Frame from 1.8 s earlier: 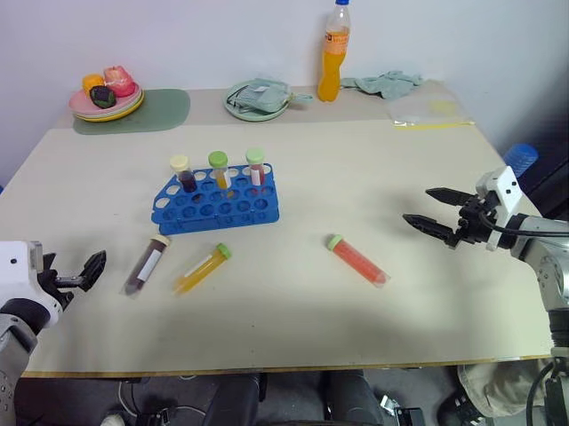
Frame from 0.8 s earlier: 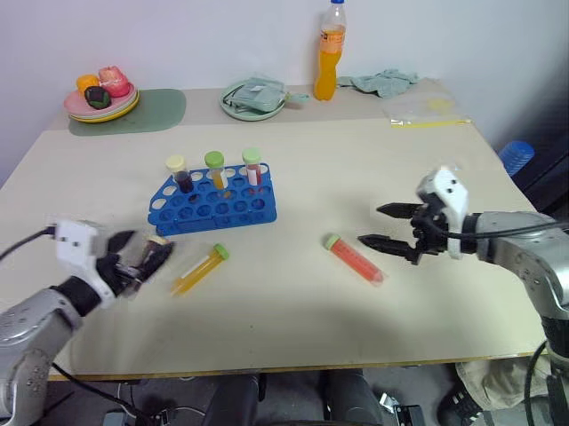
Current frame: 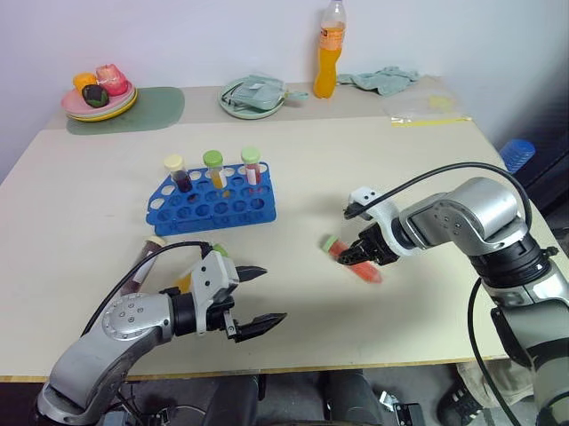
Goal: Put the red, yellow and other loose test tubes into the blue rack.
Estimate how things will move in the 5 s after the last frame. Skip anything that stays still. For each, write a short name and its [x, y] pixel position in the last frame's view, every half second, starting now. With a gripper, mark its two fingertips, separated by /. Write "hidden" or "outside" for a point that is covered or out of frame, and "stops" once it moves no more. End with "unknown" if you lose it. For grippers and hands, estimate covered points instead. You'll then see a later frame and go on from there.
red test tube with light green cap: [353, 260] [304, 204] [238, 169] [243, 179] [241, 184] [243, 189] [244, 195] [246, 195] [250, 195] [255, 194] [258, 193]
yellow test tube with green cap: [198, 270] [197, 271] [195, 271] [189, 272] [191, 272] [190, 272] [189, 272] [187, 269] [193, 243] [205, 203] [215, 181]
left gripper: [268, 271]/[287, 314] [212, 246]/[241, 271] [167, 223]/[202, 237] [172, 229]/[206, 246] [180, 229]/[214, 247] [176, 240]/[204, 255] [173, 251]/[195, 264] [179, 264]/[198, 273] [191, 239]/[205, 247] [200, 199]/[217, 202] [205, 175]/[225, 173]
right gripper: [351, 248]/[338, 260] [308, 193]/[294, 206] [244, 156]/[227, 163] [248, 166]/[232, 172] [246, 173]/[230, 179] [271, 166]/[251, 188] [295, 160]/[271, 196] [283, 201]/[268, 245] [284, 211]/[269, 255] [284, 212]/[267, 253] [282, 208]/[263, 247]

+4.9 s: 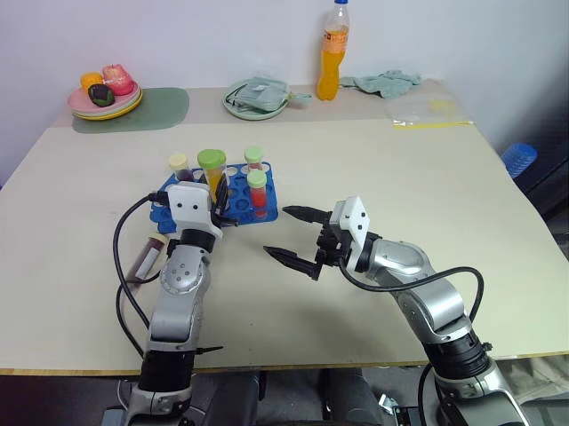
red test tube with light green cap: [258, 193] [257, 193] [257, 193] [256, 194] [255, 194] [252, 195] [246, 195] [251, 194] stops
yellow test tube with green cap: [214, 181] [218, 181] [221, 181] [220, 187] [218, 194] [215, 199] [208, 200] [213, 200] stops
dark brown test tube with cream cap: [145, 264] [144, 264] [144, 264] [143, 265] [142, 266] [139, 267] [133, 270] [138, 265] [150, 230] [162, 195] [173, 186]
left gripper: [204, 175]/[224, 173] [208, 173]/[228, 173] [211, 172]/[230, 173] [177, 149]/[210, 151] [143, 127]/[190, 130] [115, 134]/[167, 141] [113, 242]/[139, 256] [131, 258]/[144, 264] [141, 226]/[156, 229] [152, 195]/[168, 195] [163, 186]/[181, 186]
right gripper: [282, 209]/[263, 248] [283, 208]/[263, 245] [284, 207]/[263, 243] [283, 208]/[263, 244] [282, 209]/[262, 245] [281, 210]/[261, 247] [275, 211]/[256, 249] [274, 209]/[254, 245] [274, 215]/[256, 253] [275, 221]/[259, 260] [275, 224]/[260, 264]

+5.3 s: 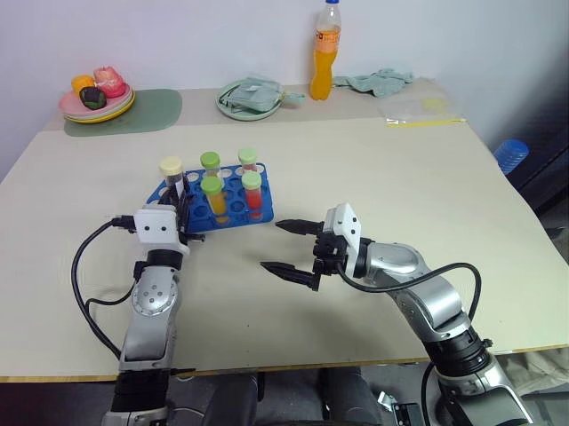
dark brown test tube with cream cap: [177, 189] [180, 189] [181, 189] [181, 189] [181, 190] [181, 192] [179, 195] [176, 196] [177, 199] [178, 203] [179, 208]
left gripper: [167, 189]/[185, 189] [161, 192]/[205, 195] [151, 196]/[198, 204] [158, 192]/[199, 196] [168, 190]/[204, 194] [170, 190]/[197, 193] [170, 192]/[189, 193] [169, 193]/[189, 193] [169, 195]/[189, 195] [165, 199]/[193, 201] [162, 203]/[196, 207]

